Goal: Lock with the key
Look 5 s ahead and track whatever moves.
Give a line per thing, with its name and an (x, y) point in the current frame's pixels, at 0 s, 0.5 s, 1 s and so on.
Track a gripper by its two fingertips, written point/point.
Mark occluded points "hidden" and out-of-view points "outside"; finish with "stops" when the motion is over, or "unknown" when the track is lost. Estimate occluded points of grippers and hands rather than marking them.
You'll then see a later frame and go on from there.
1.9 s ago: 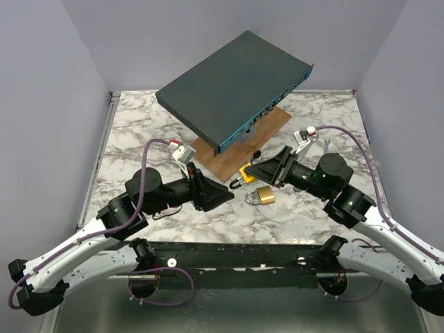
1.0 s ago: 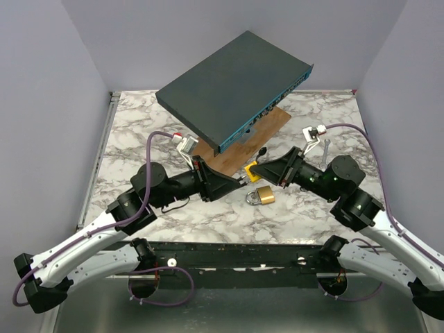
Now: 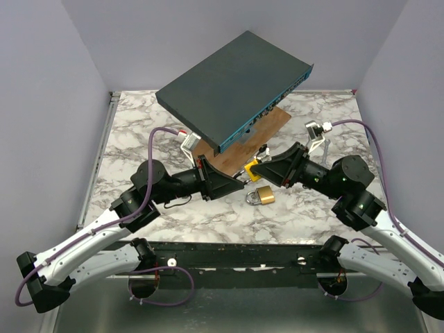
yellow padlock with keys: (251, 171) (252, 170) (253, 169) (249, 171) (244, 173) (243, 173) (245, 172) (244, 172) (241, 174) (238, 179) (236, 185)
robot's left gripper: (243, 182)/(243, 183) (244, 184)/(244, 184) (247, 181)/(247, 181) (245, 182)/(245, 182) (246, 194)/(246, 194) (239, 186)/(240, 186) (241, 185)/(241, 185) (240, 186)/(240, 186) (237, 183)/(237, 184) (232, 194)/(232, 195) (224, 193)/(224, 194)
robot's right gripper: (251, 167)/(252, 164) (251, 169)/(251, 165) (251, 166)/(252, 161) (245, 165)/(246, 159) (232, 166)/(234, 162) (240, 168)/(242, 164) (242, 168)/(244, 164) (241, 172)/(243, 167) (238, 171)/(238, 165) (230, 181)/(230, 174) (227, 189)/(229, 183)

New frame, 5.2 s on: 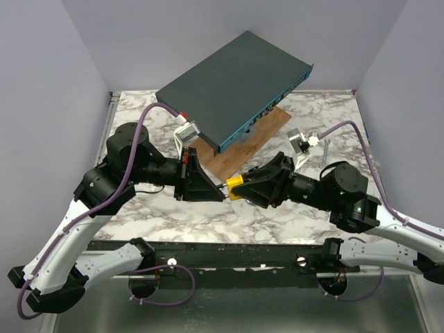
yellow padlock with keys: (234, 188) (236, 191) (238, 193) (238, 186) (236, 179) (228, 194) (221, 210) (223, 209) (230, 209) (233, 209) (235, 210)
robot's left gripper: (226, 193)/(226, 194) (230, 202)/(230, 203) (238, 208)/(238, 208) (232, 208)/(232, 209) (225, 191)/(225, 192) (217, 203)/(217, 204) (211, 221)/(212, 222) (215, 220)/(215, 220) (222, 218)/(223, 219) (225, 218)/(226, 219) (226, 219)/(227, 220)
robot's right gripper: (229, 191)/(230, 185) (231, 197)/(231, 190) (229, 197)/(230, 189) (227, 198)/(227, 191) (226, 237)/(224, 220) (234, 213)/(239, 204) (231, 197)/(241, 215) (230, 189)/(237, 211) (231, 196)/(237, 217) (230, 200)/(235, 216) (231, 203)/(235, 215)

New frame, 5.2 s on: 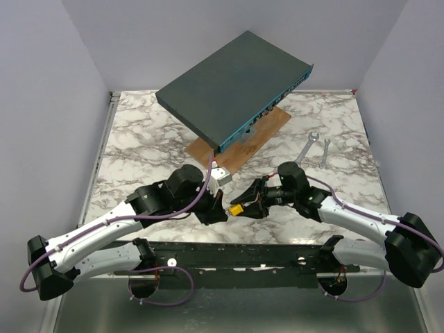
yellow padlock with keys: (235, 210) (238, 203) (243, 194) (245, 185) (246, 181) (248, 179) (249, 178) (249, 177) (249, 176) (248, 177) (243, 180)
robot's left gripper: (227, 219)/(227, 219) (228, 219)/(228, 219) (229, 210)/(233, 215) (227, 195)/(232, 198) (232, 186)/(235, 187) (236, 185)/(237, 186) (235, 189)/(236, 190) (232, 185)/(233, 186) stops
robot's right gripper: (231, 204)/(234, 214) (232, 204)/(235, 210) (242, 189)/(244, 193) (245, 180)/(246, 183) (245, 179)/(247, 181) (251, 177)/(251, 176) (252, 175)/(252, 174) (252, 175)/(250, 173) (251, 175)/(250, 173) (249, 177)/(248, 174) (243, 179)/(243, 176)

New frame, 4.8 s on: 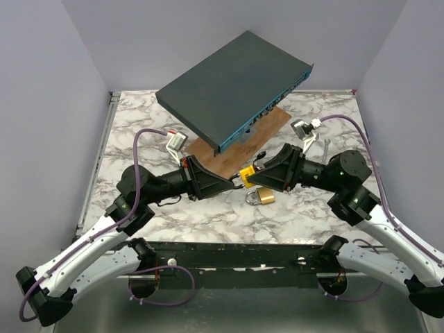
yellow padlock with keys: (246, 178) (238, 183) (234, 189) (234, 188) (235, 185) (235, 183) (234, 182) (235, 180) (237, 176) (235, 179) (233, 182)
robot's left gripper: (235, 183)/(235, 183) (233, 191)/(233, 191) (225, 197)/(225, 198) (228, 197)/(228, 197) (230, 194)/(230, 194) (226, 193)/(227, 194) (225, 191)/(226, 191) (225, 189)/(225, 189) (226, 183)/(226, 183) (228, 184)/(229, 185) (236, 195)/(236, 195)
robot's right gripper: (246, 178)/(245, 175) (235, 182)/(235, 179) (232, 192)/(234, 190) (233, 190)/(235, 188) (233, 185)/(235, 183) (232, 185)/(233, 183) (232, 184)/(233, 181) (232, 183)/(232, 181) (233, 179)/(232, 177) (232, 179)/(232, 177) (221, 178)/(223, 176)

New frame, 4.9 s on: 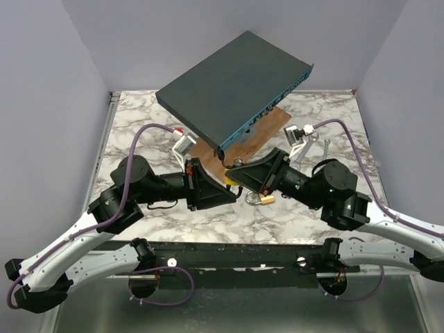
yellow padlock with keys: (233, 181) (231, 182) (230, 181) (228, 194) (226, 210) (224, 214) (222, 216) (224, 212) (227, 208) stops
robot's left gripper: (236, 193)/(236, 194) (230, 196)/(230, 197) (227, 182)/(227, 183) (211, 198)/(211, 200) (211, 209)/(211, 210) (210, 209)/(209, 211) (211, 209)/(211, 210) (216, 203)/(215, 204) (218, 201)/(218, 202) stops
robot's right gripper: (222, 177)/(224, 175) (222, 179)/(224, 179) (227, 173)/(229, 174) (227, 206)/(229, 194) (241, 216)/(238, 191) (228, 214)/(226, 177) (228, 226)/(222, 189) (229, 228)/(223, 197) (227, 222)/(223, 200) (226, 221)/(222, 202) (223, 220)/(221, 205)

